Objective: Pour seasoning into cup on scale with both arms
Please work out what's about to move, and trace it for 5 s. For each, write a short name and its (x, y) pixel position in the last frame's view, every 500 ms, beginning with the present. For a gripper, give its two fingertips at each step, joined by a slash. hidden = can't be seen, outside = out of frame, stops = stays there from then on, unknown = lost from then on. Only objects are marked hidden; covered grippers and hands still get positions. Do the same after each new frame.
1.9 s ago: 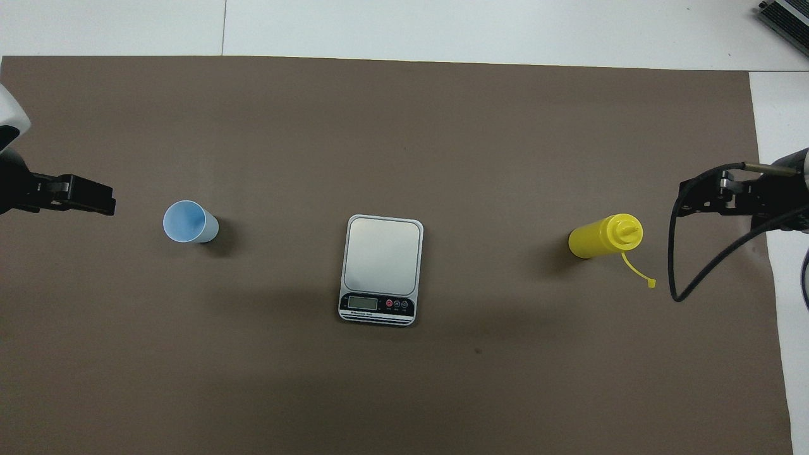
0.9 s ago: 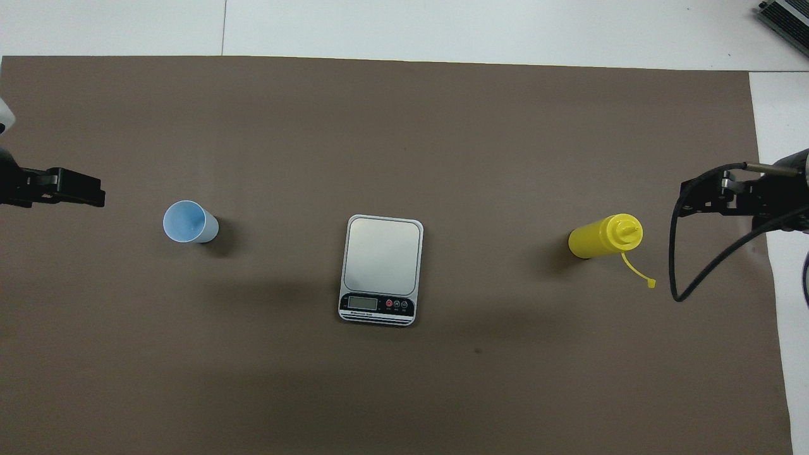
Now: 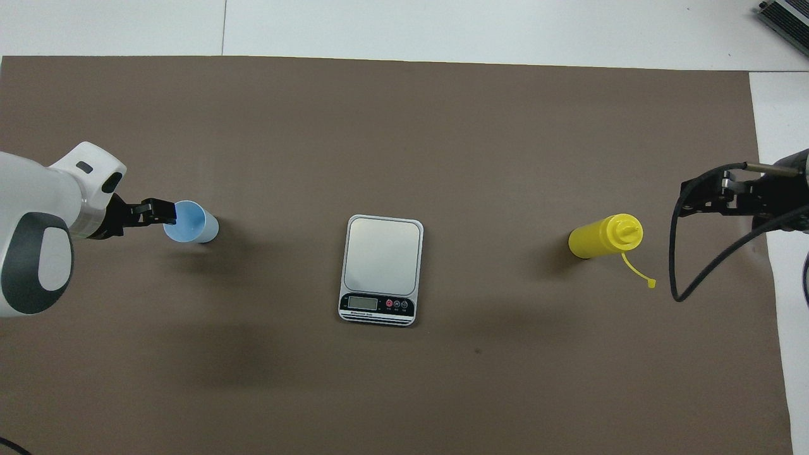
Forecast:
blue plastic cup: (190, 222) (190, 222) (191, 222) (201, 202) (250, 199) (336, 226) (374, 247) (375, 243) (377, 239) stops
robot's left gripper: (167, 216)/(118, 227) (183, 221)/(138, 235) (188, 226)/(171, 232) (171, 208)/(170, 209) (230, 197)/(228, 197) (326, 231)/(324, 231) (356, 248)/(355, 248) (357, 242)/(355, 243) (359, 238)/(357, 239) (353, 212)/(316, 220) (267, 197)/(210, 199)
robot's right gripper: (754, 223)/(683, 208) (754, 223)/(683, 208) (754, 223)/(683, 208) (754, 223)/(683, 208) (756, 223)/(685, 208) (760, 224)/(689, 208) (760, 223)/(695, 190) (751, 219)/(709, 169) (726, 223)/(697, 174) (681, 229)/(662, 181) (641, 246)/(626, 201)

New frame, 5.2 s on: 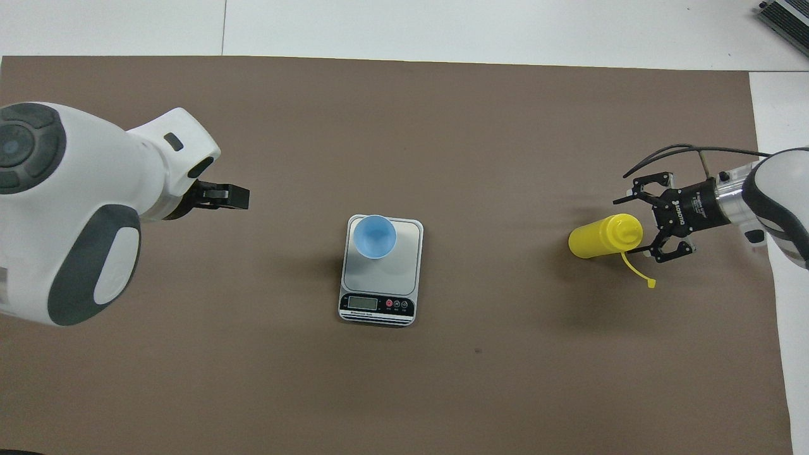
yellow squeeze bottle: (605, 236) (605, 236) (586, 216) (560, 197) (505, 191) (474, 186) (474, 178) (470, 161) (461, 156) (449, 158) (443, 163)
robot's left gripper: (233, 199)/(174, 196) (151, 198)/(86, 191) (101, 197)/(29, 189) (112, 202)/(42, 194) (100, 215)/(27, 205) (101, 215)/(30, 206) stops
robot's right gripper: (628, 249)/(615, 204) (608, 255)/(598, 211) (591, 236)/(585, 207) (564, 210)/(559, 184) (517, 208)/(512, 182) (488, 202)/(479, 175) (476, 192)/(462, 168) (475, 176)/(456, 153) (473, 166)/(452, 145) (457, 172)/(435, 153) (452, 174)/(430, 157)

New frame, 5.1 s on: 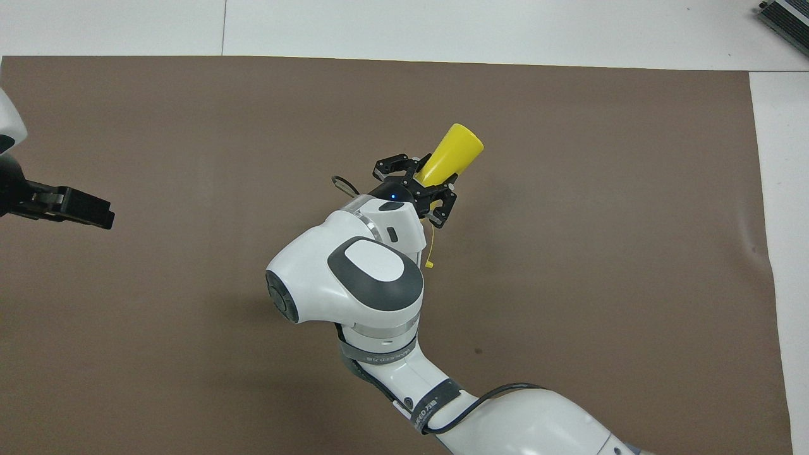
yellow squeeze bottle: (442, 163) (443, 164) (453, 163) (490, 176) (514, 201) (561, 201) (604, 217) (615, 237) (618, 245) stops
robot's right gripper: (452, 175)/(430, 157) (452, 176)/(430, 159) (457, 178)/(435, 159) (502, 188)/(486, 163) (542, 208)/(535, 180) (574, 215)/(567, 188) (607, 234)/(600, 207) (613, 253)/(606, 227) (623, 264)/(610, 219) (669, 253)/(648, 205) (669, 241)/(625, 201)

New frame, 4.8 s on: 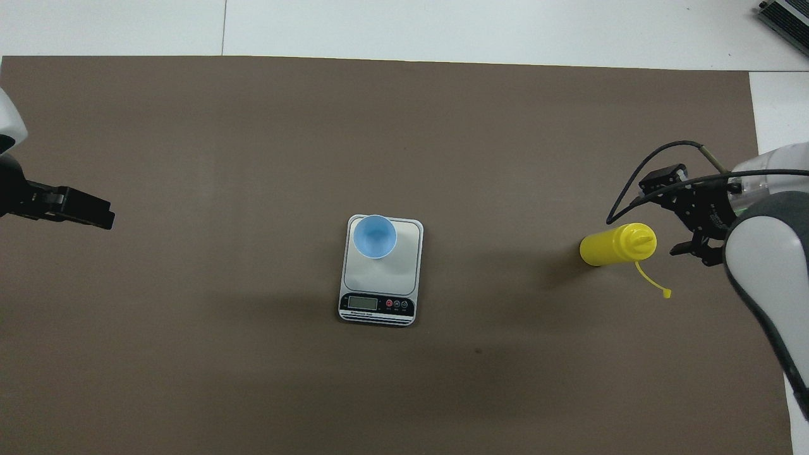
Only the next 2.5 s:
robot's right gripper: (673, 247)/(636, 203) (676, 221)/(620, 194) (684, 217)/(619, 202) (678, 232)/(611, 219) (683, 229)/(617, 217) (700, 226)/(634, 214)

